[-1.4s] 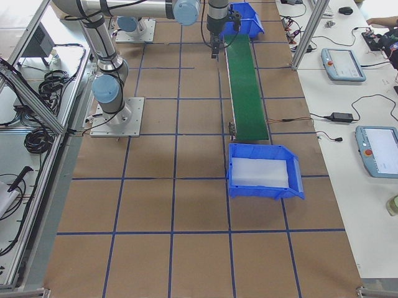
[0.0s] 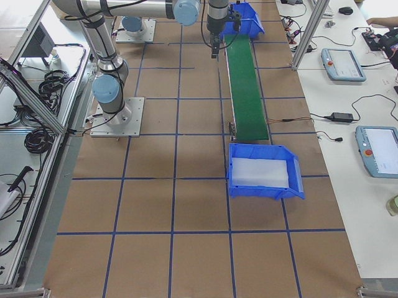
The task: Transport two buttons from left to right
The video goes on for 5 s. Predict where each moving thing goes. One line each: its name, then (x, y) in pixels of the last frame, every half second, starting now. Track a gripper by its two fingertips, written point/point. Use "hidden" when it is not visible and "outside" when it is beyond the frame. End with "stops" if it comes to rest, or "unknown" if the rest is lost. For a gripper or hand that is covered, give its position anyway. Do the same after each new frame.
robot's left gripper: outside/(237, 4) (246, 4)/(247, 12) (245, 11)/(246, 18) (241, 16)/(241, 23) (240, 17)/(240, 24) (239, 20)/(239, 27) (239, 22)/(239, 27) (241, 14)/(240, 17) outside (239, 4)/(240, 8) (244, 20)/(245, 24)

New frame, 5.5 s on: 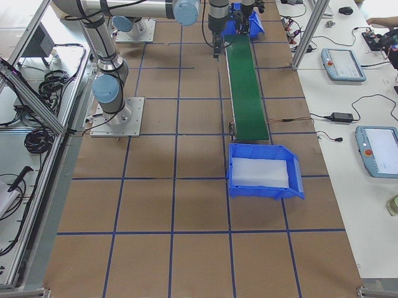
red push button: (243, 32) (241, 38) (240, 42) (240, 44) (240, 46) (241, 47) (241, 49) (241, 50) (241, 52) stops
robot's left gripper: (243, 31)/(244, 35) (241, 36)/(242, 40) (241, 31)/(244, 39) (244, 17)/(248, 25) outside/(247, 7) outside/(244, 3) outside outside outside outside outside

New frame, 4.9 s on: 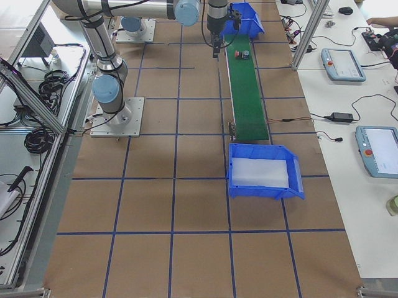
red push button: (242, 55) (242, 56) (242, 58) (243, 59) (243, 60) (243, 62) (243, 63) (244, 65) (244, 67) stops
robot's left gripper: outside outside/(244, 1) (229, 5)/(242, 7) (227, 11)/(240, 12) (226, 16)/(239, 18) (225, 20)/(238, 22) (227, 22)/(240, 24) (228, 24)/(240, 25) stops
robot's right gripper: (213, 44)/(215, 57) (213, 44)/(215, 57) (213, 45)/(215, 58) (215, 46)/(217, 59) (218, 47)/(221, 60) (227, 45)/(230, 57) (241, 49)/(243, 62) (251, 53)/(252, 65) (253, 58)/(253, 70) (251, 60)/(251, 72) (249, 65)/(250, 71)

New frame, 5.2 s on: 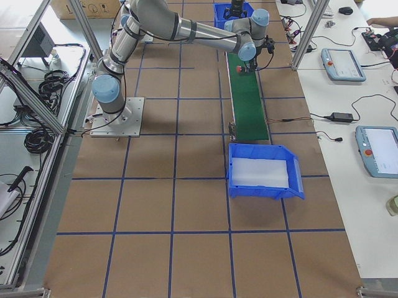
red push button: (243, 69) (251, 85) (255, 104) (251, 132) (247, 160) (248, 164) (249, 167) (250, 170) stops
yellow push button: hidden hidden hidden hidden hidden hidden hidden (233, 14) (232, 1) (235, 6) (239, 12)
robot's left gripper: (227, 24)/(239, 26) (226, 24)/(239, 26) (224, 25)/(237, 27) (224, 25)/(236, 27) (224, 26)/(236, 28) (225, 25)/(236, 27) (227, 23)/(237, 24) (227, 12)/(238, 13) outside (228, 0)/outside (233, 13)/(246, 13)
robot's right gripper: (250, 66)/(251, 71) (258, 72)/(260, 78) (263, 100)/(266, 107) (256, 139)/(260, 147) (254, 154)/(257, 162) (254, 159)/(258, 167) (256, 161)/(259, 169) (256, 163)/(259, 171) (256, 164)/(259, 172) (256, 162)/(260, 173) (259, 158)/(265, 171)

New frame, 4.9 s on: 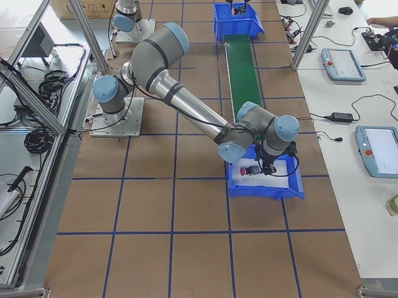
yellow push button: (238, 11) (241, 20) (242, 28) (242, 33) (241, 38) (241, 41) (241, 42) (241, 43) (241, 44) stops
robot's left gripper: (233, 10)/(245, 9) (236, 20)/(248, 20) (237, 26)/(248, 26) (237, 29)/(249, 30) (235, 30)/(249, 30) (238, 23)/(252, 25) (239, 11)/(252, 13) outside outside outside outside
robot's right gripper: (258, 160)/(263, 172) (269, 133)/(277, 146) (276, 84)/(290, 95) (266, 63)/(281, 72) (258, 60)/(272, 69) (257, 60)/(271, 69) (257, 61)/(270, 70) stops

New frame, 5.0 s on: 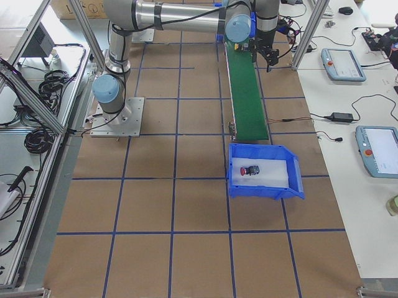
yellow push button: (241, 47) (242, 48) (242, 49) (242, 51) (242, 52) (242, 53) (243, 55) (243, 56) (243, 57) (244, 59) (245, 60)
robot's right gripper: (255, 62)/(268, 71) (254, 63)/(268, 72) (252, 62)/(263, 73) (247, 55)/(253, 68) (247, 49)/(251, 62) (246, 49)/(248, 61) (242, 48)/(243, 59) (246, 46)/(247, 57) (249, 50)/(249, 60) (248, 54)/(249, 64) (249, 58)/(250, 62)

